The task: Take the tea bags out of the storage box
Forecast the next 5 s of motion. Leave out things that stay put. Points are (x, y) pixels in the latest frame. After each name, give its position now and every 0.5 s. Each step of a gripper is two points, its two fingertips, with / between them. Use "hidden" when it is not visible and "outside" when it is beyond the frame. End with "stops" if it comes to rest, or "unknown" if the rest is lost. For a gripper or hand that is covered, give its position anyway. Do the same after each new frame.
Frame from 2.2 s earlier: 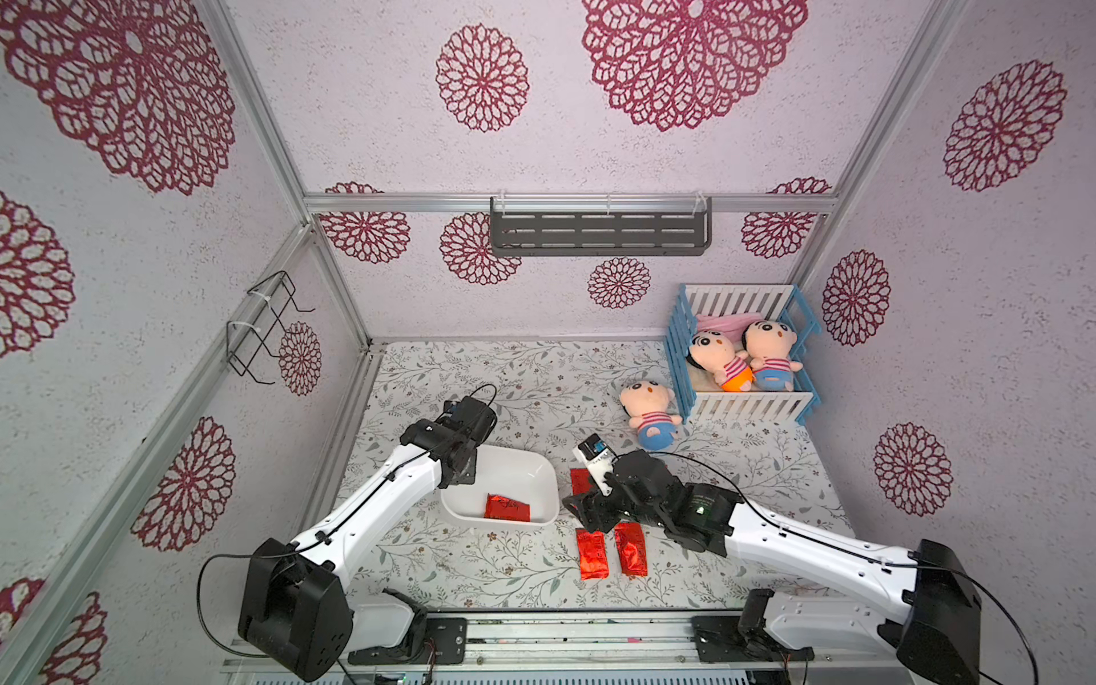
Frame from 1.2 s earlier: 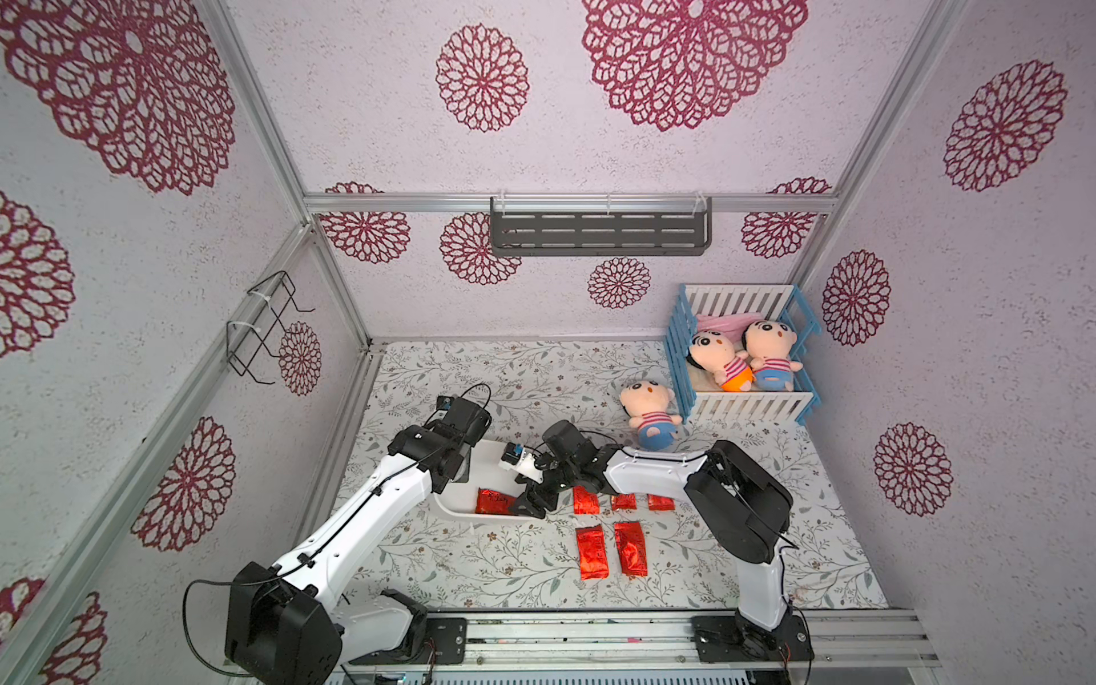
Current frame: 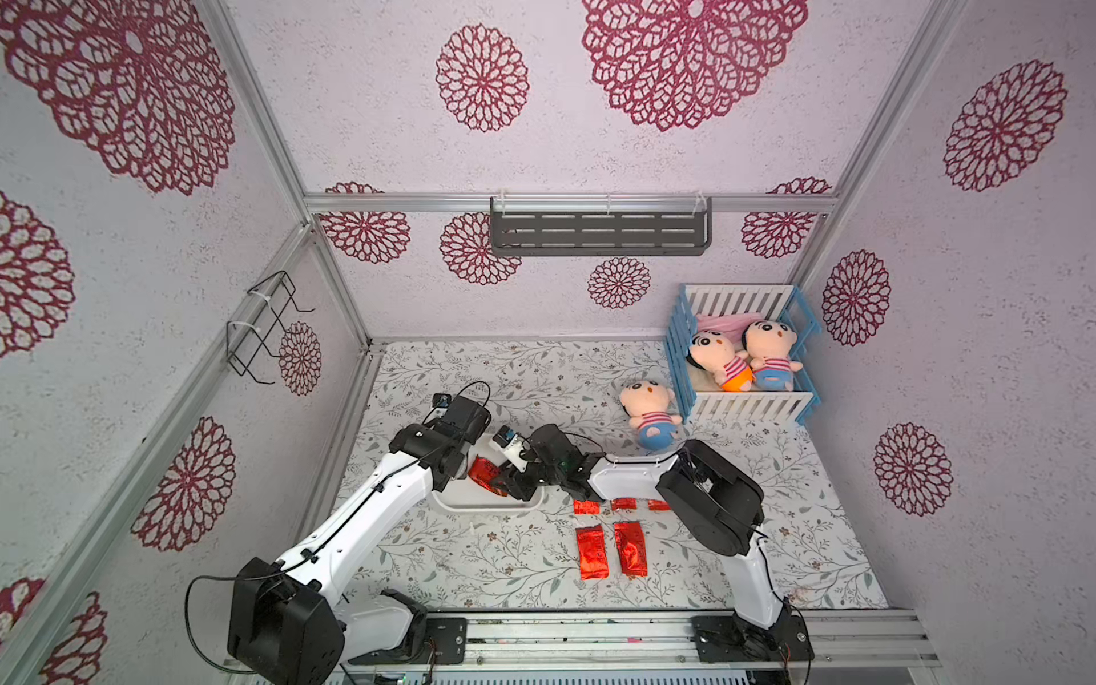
red tea bag: (488, 476) (499, 478) (508, 479) (509, 480) (509, 484) (509, 488) (528, 470) (587, 482) (649, 520) (661, 538) (666, 546)
right gripper: (498, 486)/(505, 466) (510, 482)/(507, 460) (519, 479)/(510, 456) (516, 479)/(510, 461) (511, 476)/(509, 466) (509, 474)/(510, 469) (530, 457)/(532, 452) (591, 472)/(592, 467) (651, 515)/(652, 508) (658, 534)/(658, 527) (659, 543)/(659, 536)

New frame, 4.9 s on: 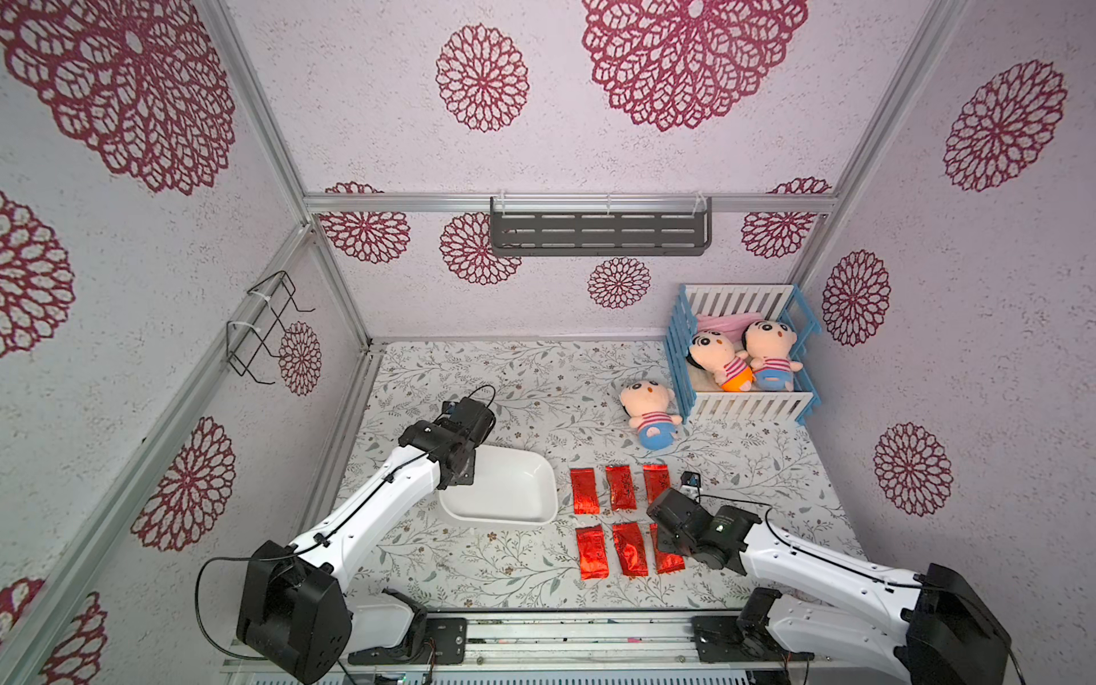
left gripper: (452, 481)/(461, 481) (452, 481)/(461, 481) (452, 481)/(461, 481) (452, 482)/(461, 482) (452, 483)/(461, 483) (452, 483)/(461, 483) (452, 483)/(461, 483) (451, 483)/(462, 483) (428, 477)/(461, 476) (360, 456)/(441, 442) (372, 461)/(435, 450)
right gripper: (659, 543)/(659, 536) (657, 542)/(657, 535) (652, 544)/(653, 535) (650, 551)/(651, 538) (650, 556)/(651, 539) (650, 558)/(651, 539) (651, 555)/(652, 535) (653, 540)/(653, 516) (665, 492)/(663, 459) (692, 479)/(703, 443) (711, 476)/(726, 442)

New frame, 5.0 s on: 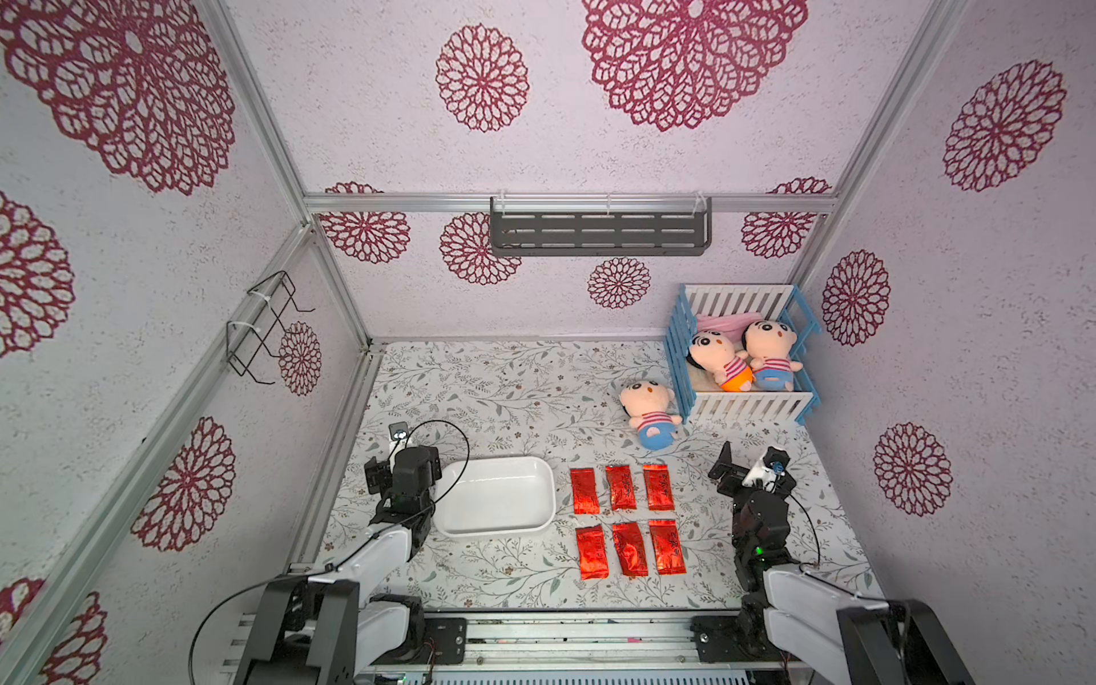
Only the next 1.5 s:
left gripper: (372, 461)/(435, 450) (369, 434)/(426, 420) stops
right gripper: (711, 476)/(726, 442) (699, 465)/(712, 429) (693, 454)/(703, 418) (688, 457)/(694, 421)

